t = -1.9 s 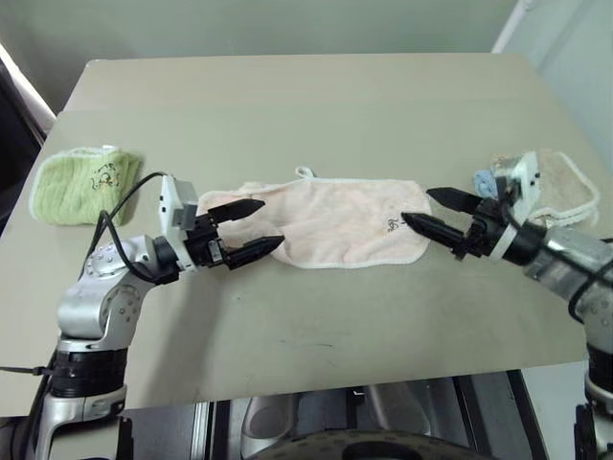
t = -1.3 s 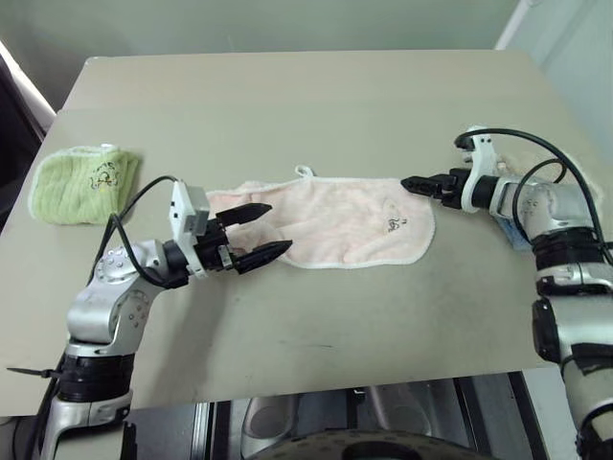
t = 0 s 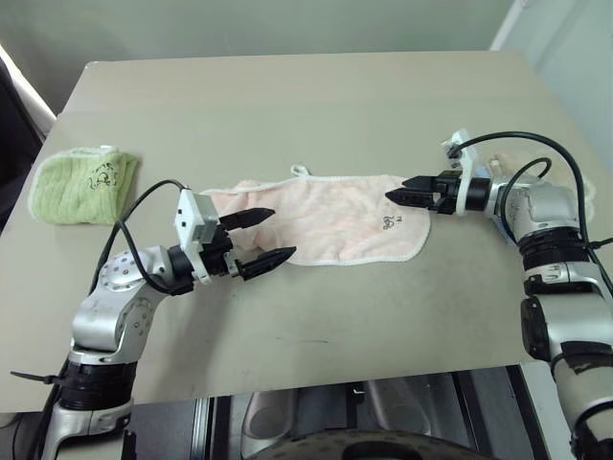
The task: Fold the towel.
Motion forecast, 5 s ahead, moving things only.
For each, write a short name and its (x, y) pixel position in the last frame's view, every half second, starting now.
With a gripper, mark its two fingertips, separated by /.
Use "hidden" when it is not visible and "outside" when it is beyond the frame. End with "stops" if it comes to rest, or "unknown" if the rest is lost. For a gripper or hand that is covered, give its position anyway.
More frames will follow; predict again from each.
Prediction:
pink towel: (315, 220) (314, 220) (313, 220) (313, 219) (313, 219) (313, 219) (315, 217) (318, 215) (324, 208) (340, 189) (360, 180)
left gripper: (276, 212)/(297, 249) (274, 212)/(296, 249) (272, 212)/(295, 248) (272, 213)/(295, 250) (271, 213)/(294, 250) (271, 214)/(294, 251) (265, 204)/(290, 240) (258, 191)/(285, 225) (216, 157)/(251, 180) (188, 176)/(222, 192) (216, 177)/(242, 200)
right gripper: (401, 183)/(385, 195) (396, 178)/(384, 183) (382, 181)/(375, 182) (384, 177)/(375, 179) (389, 180)/(377, 186) (395, 183)/(378, 193) (393, 176)/(381, 183) (392, 165)/(385, 169) (394, 147)/(388, 150) (414, 99)/(406, 106) (439, 63)/(429, 72)

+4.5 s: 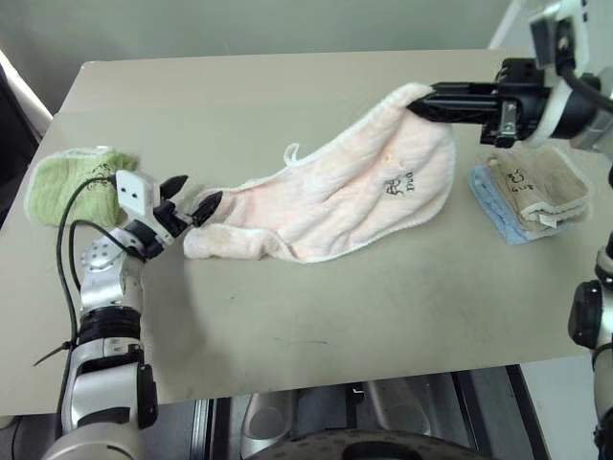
pink towel: (340, 189) (360, 180) (363, 182) (367, 174) (367, 176) (364, 146) (316, 104) (303, 151) (305, 202) (306, 253) (311, 242)
left gripper: (188, 176)/(222, 192) (216, 177)/(242, 200) (229, 168)/(248, 199) (235, 174)/(249, 200) (232, 195)/(234, 197) (208, 133)/(210, 137) (166, 93)/(167, 97) (160, 148)/(161, 152) (162, 204)/(164, 208) (165, 260)/(168, 264) (193, 212)/(195, 215)
right gripper: (414, 99)/(406, 106) (439, 63)/(429, 72) (440, 74)/(430, 83) (443, 59)/(434, 68) (443, 64)/(433, 74) (475, 39)/(469, 44) (467, 40)/(463, 46) (454, 132)/(450, 138) (454, 206)/(450, 211) (454, 279)/(449, 285) (457, 243)/(452, 247)

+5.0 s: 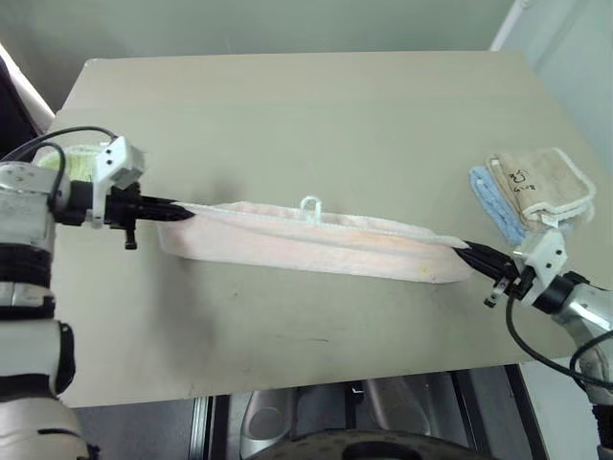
left gripper: (193, 212)/(195, 215) (205, 210)/(207, 213) (211, 196)/(216, 216) (202, 182)/(220, 213) (207, 188)/(225, 217) (207, 185)/(227, 213) (204, 166)/(222, 195) (224, 160)/(236, 192) (257, 190)/(265, 226) (290, 220)/(293, 260) (302, 231)/(304, 271)
right gripper: (457, 243)/(452, 247) (450, 230)/(445, 233) (446, 225)/(432, 236) (457, 199)/(427, 223) (450, 193)/(421, 216) (434, 172)/(406, 198) (415, 177)/(392, 206) (414, 204)/(398, 225) (419, 235)/(409, 238) (424, 266)/(420, 251) (430, 277)/(429, 254)

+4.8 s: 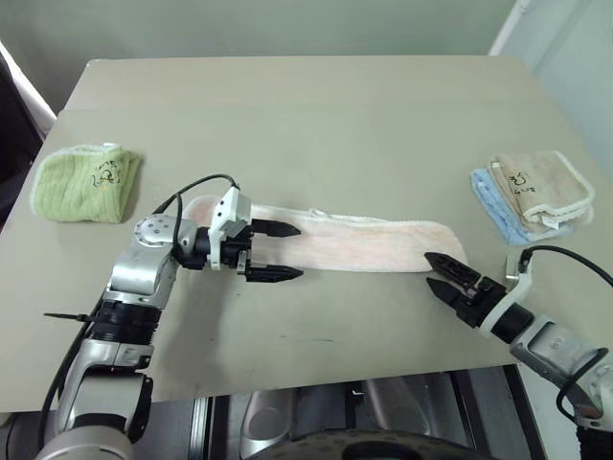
pink towel: (319, 240) (324, 241) (329, 242) (334, 242) (357, 237) (336, 238) (313, 240) (305, 240) (304, 239) stops
left gripper: (302, 232)/(304, 272) (302, 229)/(305, 269) (303, 226)/(306, 266) (302, 223)/(306, 264) (302, 218)/(306, 258) (299, 215)/(305, 254) (297, 209)/(305, 249) (297, 205)/(306, 245) (305, 209)/(313, 241) (326, 223)/(330, 241) (347, 236)/(348, 241)
right gripper: (425, 278)/(424, 254) (438, 276)/(435, 254) (451, 274)/(446, 253) (463, 268)/(458, 254) (485, 239)/(481, 234) (438, 235)/(435, 231) (377, 243)/(373, 243) (350, 243)/(339, 252) (345, 234)/(333, 248) (353, 222)/(345, 230) (361, 209)/(358, 212)

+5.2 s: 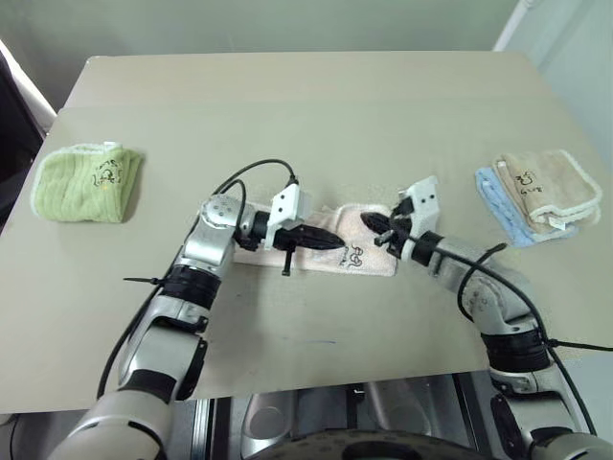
pink towel: (300, 239) (300, 239) (299, 238) (293, 238) (290, 238) (294, 237) (297, 237) (292, 237) (298, 234) (329, 227) (347, 237)
left gripper: (345, 241)/(345, 244) (334, 251)/(334, 254) (286, 204)/(292, 231) (220, 189)/(231, 200) (201, 218)/(208, 211) (206, 232)/(213, 216) (211, 245)/(219, 220) (208, 241)/(215, 229) (213, 216)/(218, 211) (295, 184)/(298, 181) (373, 231)/(376, 229)
right gripper: (363, 214)/(360, 216) (361, 216)/(359, 218) (361, 207)/(358, 212) (361, 208)/(347, 236) (353, 203)/(335, 238) (352, 203)/(334, 238) (351, 204)/(332, 239) (355, 204)/(334, 238) (362, 200)/(341, 234) (400, 200)/(374, 230) (439, 202)/(406, 227)

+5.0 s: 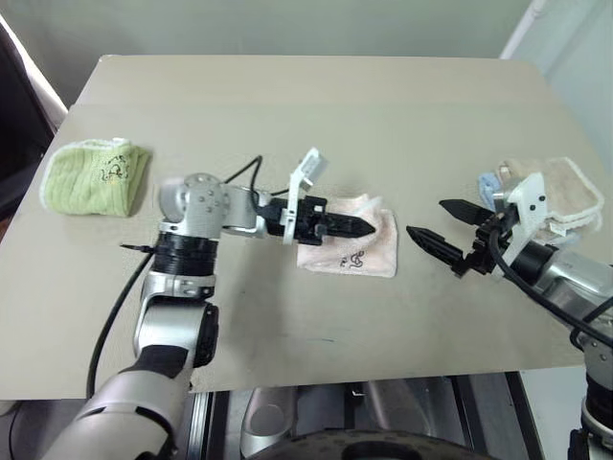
left gripper: (373, 231)/(376, 229) (374, 231)/(378, 230) (381, 237)/(385, 236) (384, 238)/(391, 237) (390, 236)/(400, 235) (385, 229)/(395, 227) (365, 223)/(371, 223) (346, 217)/(346, 219) (350, 256)/(350, 259) (348, 249)/(348, 252) (320, 194)/(325, 234)
right gripper: (439, 202)/(406, 227) (443, 202)/(409, 226) (447, 205)/(413, 228) (448, 199)/(413, 223) (447, 199)/(412, 223) (433, 193)/(403, 214) (398, 183)/(382, 195) (363, 172)/(361, 175) (360, 224)/(358, 226) (384, 212)/(382, 215) (421, 195)/(399, 207)

